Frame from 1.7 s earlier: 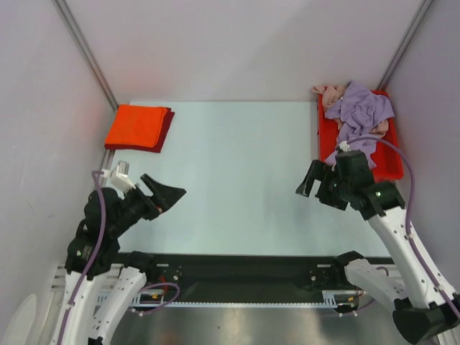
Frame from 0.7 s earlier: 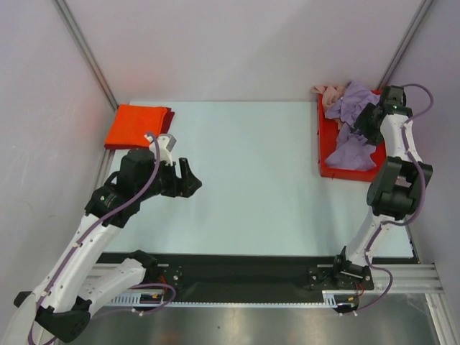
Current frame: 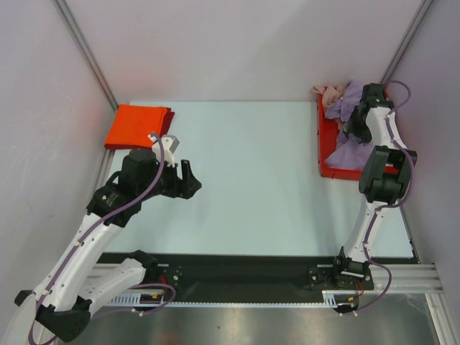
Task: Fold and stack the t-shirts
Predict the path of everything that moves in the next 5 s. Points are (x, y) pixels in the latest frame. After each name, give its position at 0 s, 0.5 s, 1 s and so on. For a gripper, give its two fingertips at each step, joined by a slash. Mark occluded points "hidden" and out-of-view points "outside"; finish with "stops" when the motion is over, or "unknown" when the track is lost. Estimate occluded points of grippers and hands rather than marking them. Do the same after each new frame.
purple t-shirt: (359, 124) (361, 102) (363, 81) (343, 94) (334, 188) (247, 171) (230, 163) stops
robot's left gripper: (182, 180)/(201, 184) (180, 180)/(198, 184) (175, 177)/(194, 182) (158, 176)/(177, 180) (132, 177)/(152, 179) (121, 185)/(142, 186) (161, 178)/(179, 178) (199, 188)/(212, 187) (209, 188)/(219, 188) (212, 186)/(219, 185) (215, 185)/(215, 185)
robot's right gripper: (349, 137)/(361, 142) (360, 135)/(360, 135) (390, 21)/(390, 21) outside outside (212, 47)/(212, 47) (269, 68)/(287, 73) (261, 181)/(275, 181) (246, 197)/(263, 195) (239, 199)/(253, 196) (248, 199)/(248, 199)

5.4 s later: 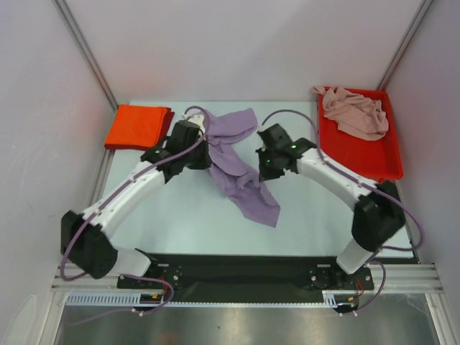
purple t-shirt: (233, 162) (242, 164) (237, 151) (189, 157) (156, 179) (168, 169) (155, 168) (211, 197) (207, 171) (201, 144) (163, 135)
robot's left gripper: (211, 162)/(211, 162) (197, 131)/(197, 131) (171, 94)/(171, 94) (63, 89)/(63, 89) (41, 71)/(41, 71) (90, 59)/(90, 59) (84, 54)/(84, 54) (235, 109)/(235, 109) (251, 94)/(251, 94) (212, 45)/(212, 45) (52, 10)/(52, 10)
robot's right gripper: (260, 180)/(260, 180) (287, 162)/(287, 162) (302, 139)/(302, 139) (271, 153)/(271, 153) (249, 164)/(249, 164) (244, 171)/(244, 171) (232, 183)/(232, 183) (275, 185)/(275, 185) (276, 186)/(276, 186) (261, 181)/(261, 181) (239, 185)/(239, 185)

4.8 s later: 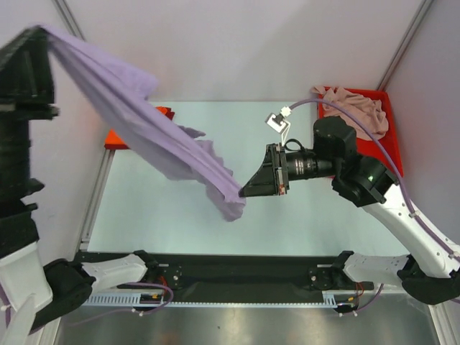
purple t-shirt: (147, 122) (194, 161) (237, 197) (234, 196) (231, 194) (231, 194) (231, 194) (236, 183) stops
robot's left gripper: (49, 20)/(49, 20) (229, 21)/(229, 21) (271, 110)/(271, 110) (221, 68)/(244, 71) (197, 155)/(203, 155) (192, 200)/(192, 200) (193, 190)/(193, 190) (199, 155)/(202, 154) (148, 181)/(157, 177) (150, 216)/(156, 210) (153, 221)/(159, 213)
robot's right gripper: (240, 192)/(240, 192) (253, 170)/(253, 170) (285, 172)/(285, 172) (294, 153)/(301, 156) (283, 175)/(298, 176) (283, 195)/(297, 196) (285, 193)/(300, 194) (285, 189)/(300, 190) (283, 196)/(298, 197) stops

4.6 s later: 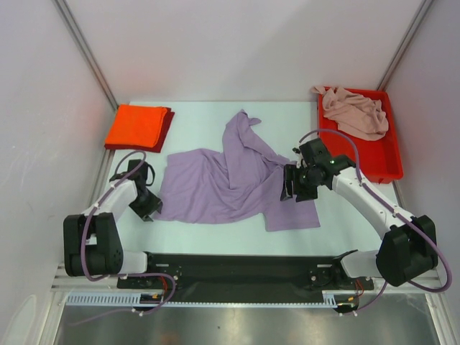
purple t-shirt: (236, 181) (236, 181) (236, 181) (236, 181) (236, 181) (236, 181) (234, 178) (226, 159) (202, 155) (202, 205) (214, 217)
robot's left gripper: (152, 219)/(158, 213) (153, 221)/(159, 214) (156, 216)/(157, 215) (154, 213)/(154, 213) (153, 212)/(153, 212) (153, 211)/(153, 211) (148, 202)/(148, 202) (116, 145)/(116, 145) (52, 103)/(52, 103) outside (62, 82)/(62, 82)
robot's right gripper: (282, 199)/(296, 200) (282, 198)/(297, 199) (299, 207)/(308, 211) (316, 214)/(323, 221) (318, 221)/(324, 228) (316, 220)/(320, 224) (311, 202)/(311, 202) (326, 150)/(326, 150) (379, 128)/(379, 128) (416, 151)/(416, 151) (354, 69)/(354, 69)

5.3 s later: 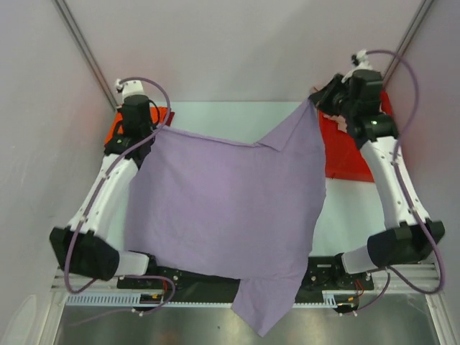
purple t-shirt: (231, 208) (227, 191) (226, 189) (226, 194) (227, 197) (227, 201) (227, 204) stops
robot's left gripper: (137, 117)/(137, 117) (148, 120)/(148, 120) (147, 117)/(147, 117) (141, 122)/(141, 122) (143, 132)/(143, 132) (141, 145)/(141, 145) (139, 154)/(139, 154) (140, 162)/(140, 162) (139, 166)/(139, 166) (132, 169)/(144, 166) (143, 161)/(157, 157)
robot's right gripper: (311, 96)/(311, 96) (301, 105)/(301, 105) (298, 100)/(298, 100) (297, 122)/(297, 122) (298, 143)/(298, 143) (302, 157)/(302, 157) (303, 169)/(303, 169) (302, 177)/(302, 177) (301, 183)/(301, 183) (298, 184)/(298, 184) (269, 172)/(282, 172)

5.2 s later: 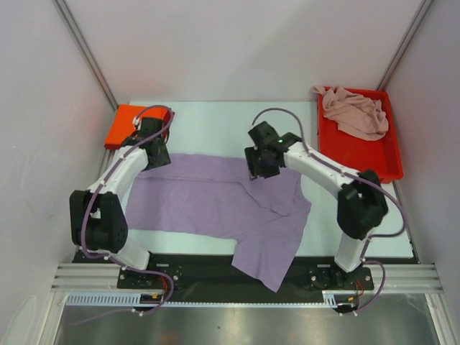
robot's left gripper: (149, 167)/(162, 163) (147, 166)/(155, 163) (146, 167)/(154, 164) (146, 166)/(154, 163) (146, 167)/(154, 165) (145, 168)/(153, 165) (144, 168)/(152, 165) (144, 168)/(152, 165) (144, 171)/(152, 168) stops
robot's right gripper: (252, 178)/(264, 176) (250, 194)/(258, 192) (258, 188)/(258, 188) (249, 197)/(261, 192) (256, 195)/(262, 192) (251, 196)/(255, 194) (256, 195)/(256, 195) (265, 178)/(265, 178) (266, 166)/(267, 166) (267, 164)/(270, 163) (262, 179)/(263, 178)

